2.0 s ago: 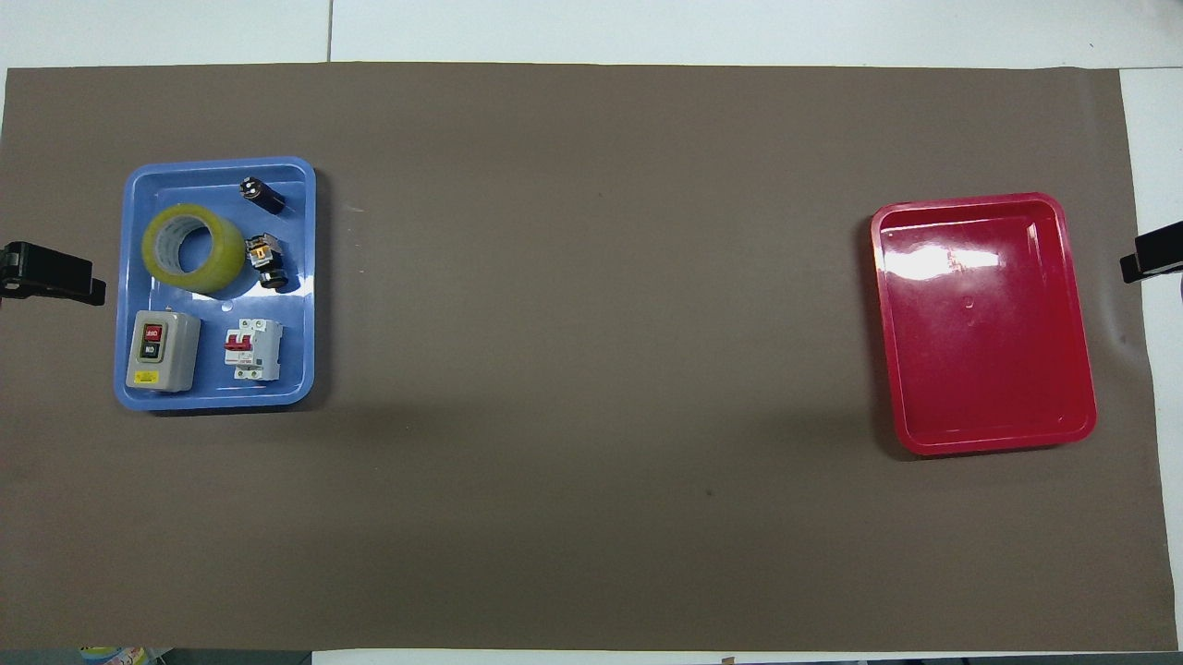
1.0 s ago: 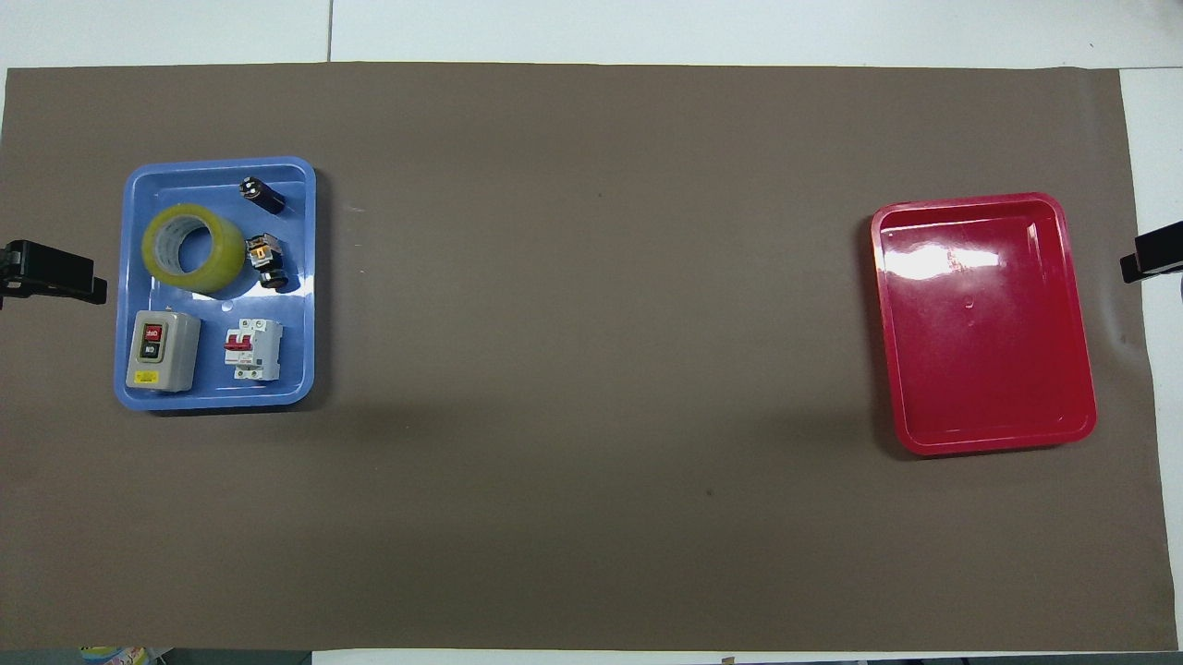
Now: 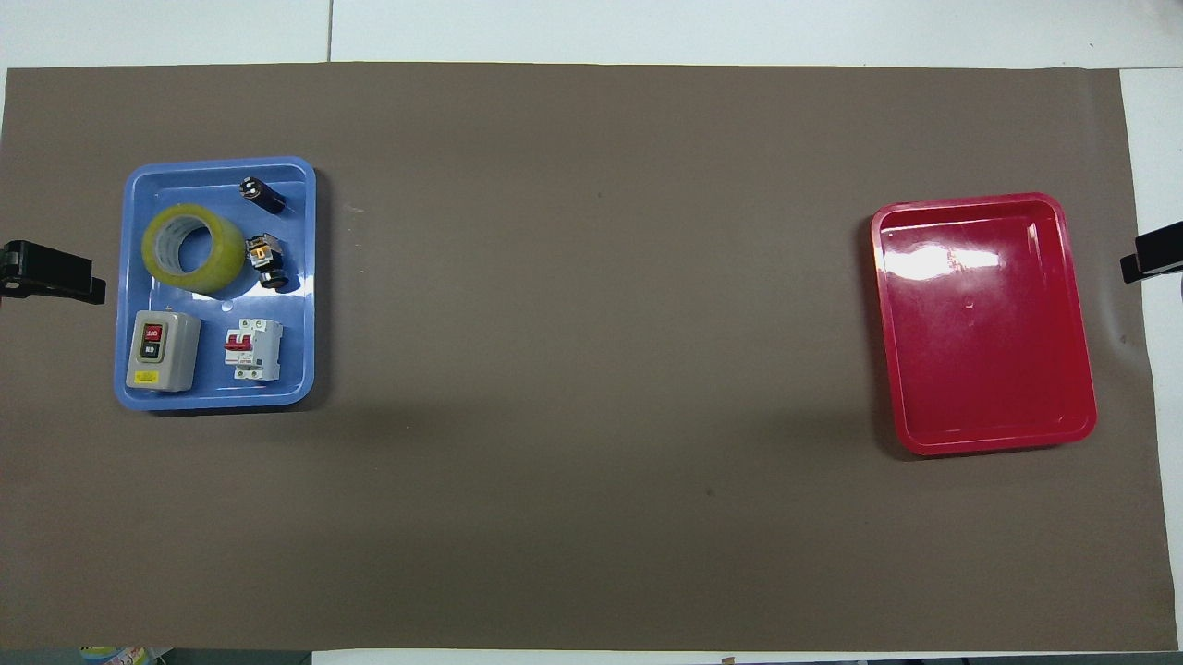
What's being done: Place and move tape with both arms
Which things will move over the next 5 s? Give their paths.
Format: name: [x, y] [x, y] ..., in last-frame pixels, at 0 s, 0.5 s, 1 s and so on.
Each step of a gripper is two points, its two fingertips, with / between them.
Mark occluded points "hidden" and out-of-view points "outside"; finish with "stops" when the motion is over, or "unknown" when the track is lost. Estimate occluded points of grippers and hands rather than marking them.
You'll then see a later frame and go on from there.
left gripper: [104, 284]/[102, 301] [106, 284]/[104, 301] [109, 284]/[108, 301] [113, 284]/[111, 301] [115, 284]/[113, 301] [115, 284]/[113, 301] [113, 277]/[111, 293] [113, 249]/[111, 264] [141, 225]/[140, 240] [172, 229]/[172, 248] [190, 233]/[190, 253]

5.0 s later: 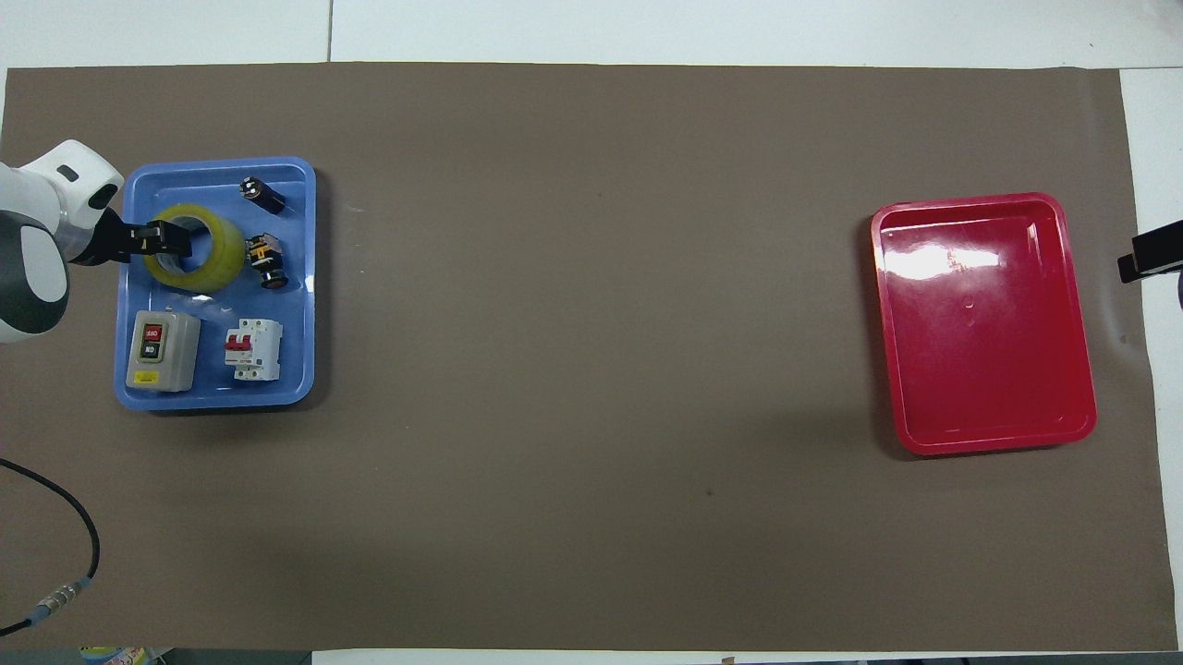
yellow tape roll: [194, 249] [198, 251] [211, 240] [333, 246] [510, 297] [600, 316] [612, 319] stops
left gripper: [190, 233]/[190, 253] [185, 238]/[183, 264] [191, 223]/[194, 254] [319, 230]/[320, 263] [520, 285]/[519, 308] [614, 306]/[609, 327] [523, 288]/[522, 306] [332, 265]/[334, 286] [168, 263]/[171, 287] [80, 266]/[79, 284] [74, 291]/[71, 310]
right gripper: [1118, 260]/[1122, 281] [1118, 260]/[1122, 281] [1118, 260]/[1122, 281] [1118, 260]/[1122, 281] [1118, 260]/[1122, 281] [1118, 260]/[1122, 281] [1093, 251]/[1097, 272] [874, 250]/[876, 272] [667, 252]/[671, 270] [616, 274]/[619, 292] [590, 299]/[591, 323]

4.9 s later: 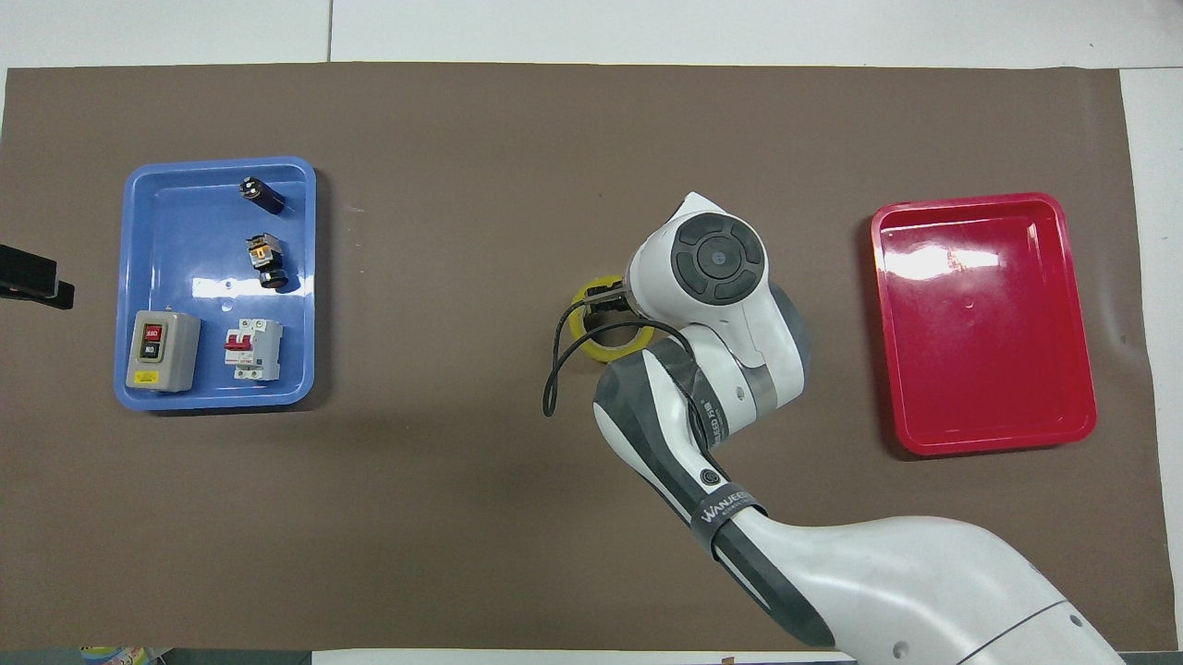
yellow tape roll: [612, 320] [612, 319] [610, 312] [649, 291] [843, 253] [937, 271] [970, 297] [975, 308] stops
right gripper: [590, 297]/[591, 321] [590, 301]/[592, 325] [590, 301]/[593, 324] [640, 273]/[644, 294] [851, 227]/[857, 249] [955, 248]/[960, 268] [992, 278]/[996, 296] [993, 288]/[998, 306] [984, 274]/[989, 291] [1046, 267]/[1052, 285] [1119, 302]/[1126, 322]

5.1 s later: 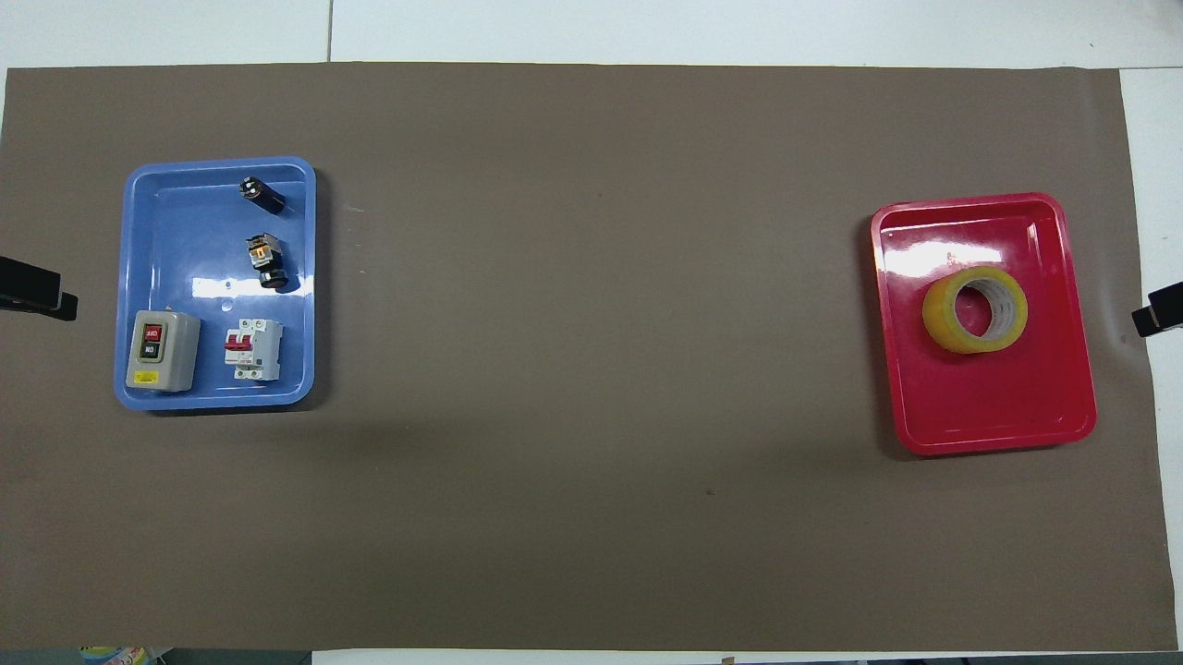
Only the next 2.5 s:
right gripper: [1133, 314]/[1141, 334] [1177, 305]/[1181, 325] [1157, 303]/[1163, 323] [1160, 299]/[1166, 321] [1148, 299]/[1153, 320] [1148, 299]/[1153, 320]

